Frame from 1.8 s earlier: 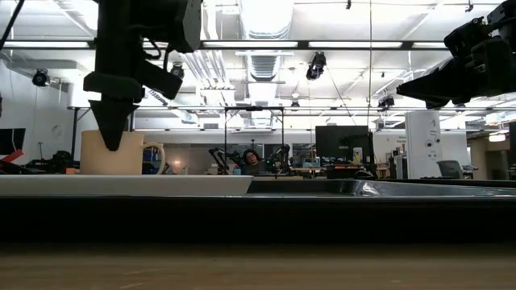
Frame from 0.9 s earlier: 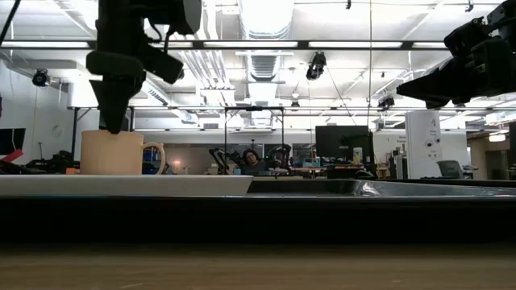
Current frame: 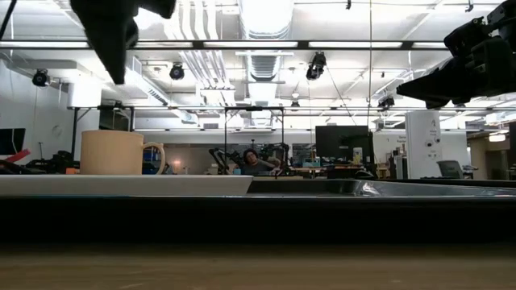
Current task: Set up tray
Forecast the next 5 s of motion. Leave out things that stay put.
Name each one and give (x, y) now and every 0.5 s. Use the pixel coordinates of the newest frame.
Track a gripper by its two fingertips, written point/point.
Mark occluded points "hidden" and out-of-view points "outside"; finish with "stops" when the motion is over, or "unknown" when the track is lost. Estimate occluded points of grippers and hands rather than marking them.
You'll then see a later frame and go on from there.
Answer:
robot's left gripper: (120, 79)/(117, 73) (49, 44)/(35, 26) (15, 14)/outside outside outside outside outside outside outside (34, 81)/(34, 81) (103, 109)/(103, 109)

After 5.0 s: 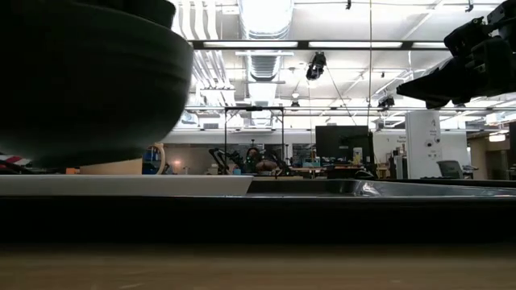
dark green bowl: (71, 85) (86, 129) (86, 142) (90, 143) (93, 141) (95, 141) (98, 141) (109, 141) stops
robot's left gripper: (103, 109)/(103, 109) (107, 137)/(107, 137) (105, 142)/(105, 142) (113, 145)/(113, 145) (117, 144)/(116, 144) (115, 145)/(115, 144) (128, 129)/(128, 126) (198, 98)/(196, 95) (230, 59)/(227, 55) (180, 59)/(175, 54) (135, 46)/(129, 41)

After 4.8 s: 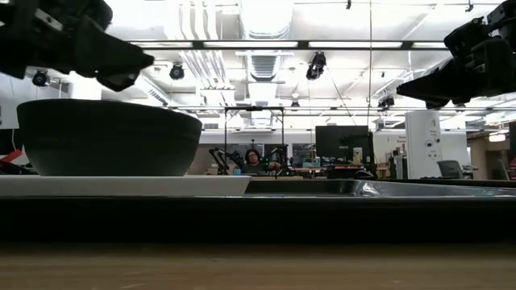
robot's left gripper: (149, 51)/(143, 46) (124, 40)/(118, 35) (110, 30)/(102, 25) (101, 42)/(92, 37) (99, 49)/(89, 44) (99, 53)/(89, 49) (101, 66)/(91, 62) (104, 62)/(95, 58) (103, 42)/(94, 38) (103, 34)/(94, 29) (104, 36)/(95, 31)
robot's right gripper: (398, 90)/(396, 92) (398, 90)/(396, 92) (398, 90)/(396, 92) (398, 90)/(396, 92) (398, 90)/(396, 92) (398, 90)/(396, 92) (398, 90)/(396, 92) (398, 90)/(396, 92) (398, 88)/(396, 89) (410, 75)/(406, 80) (433, 61)/(421, 76)

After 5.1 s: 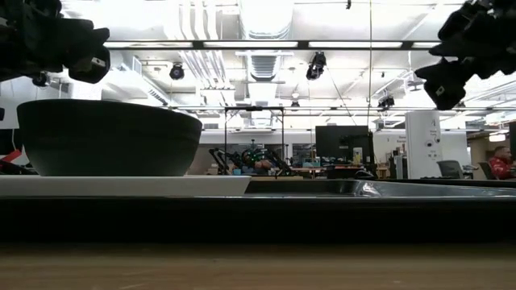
gray cloth napkin: hidden hidden hidden hidden hidden hidden hidden hidden hidden (433, 171) (398, 171)
robot's right gripper: (430, 55)/(416, 73) (452, 66)/(439, 93) (490, 91)/(472, 119) outside outside outside outside outside outside (389, 147)/(389, 147) (351, 148)/(351, 148)

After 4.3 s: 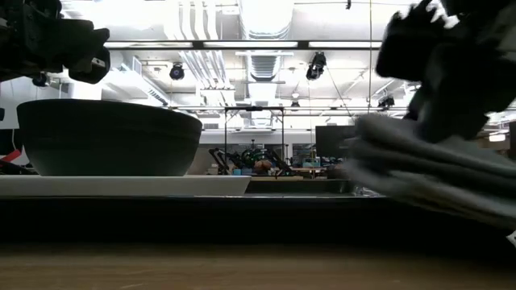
gray cloth napkin: (447, 171) (412, 171) (377, 171) (385, 180) (364, 175) (353, 188) (353, 188) (356, 188) (353, 189) (350, 180) (350, 189)
robot's left gripper: (104, 36)/(95, 32) (104, 36)/(95, 32) (104, 36)/(95, 32) (104, 37)/(95, 32) (104, 46)/(94, 42) (105, 42)/(95, 38) (106, 46)/(96, 42) stops
robot's right gripper: (419, 147)/(419, 147) (359, 147)/(359, 147) (345, 147)/(345, 147) (345, 178)/(345, 178) (320, 160)/(320, 160) (348, 183)/(348, 183) (351, 182)/(351, 182) (355, 181)/(355, 181) (344, 176)/(355, 179) (327, 152)/(347, 157) (342, 147)/(365, 149)

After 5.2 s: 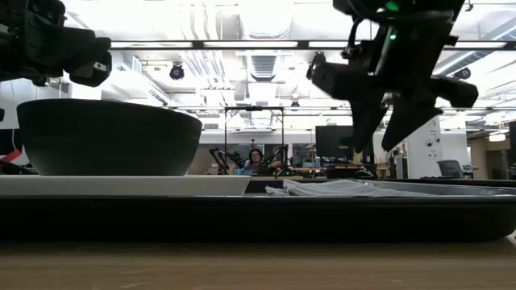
white cutlery: hidden hidden hidden hidden hidden hidden hidden hidden (434, 186) (442, 171) (453, 156)
robot's right gripper: (359, 149)/(382, 149) (388, 130)/(407, 131) (421, 151)/(439, 150) (426, 157)/(441, 156) (422, 162)/(436, 160) (424, 184)/(438, 183) (439, 197)/(452, 195) (444, 196)/(445, 195) (438, 190)/(438, 190) (414, 162)/(415, 162) (439, 158)/(440, 158)

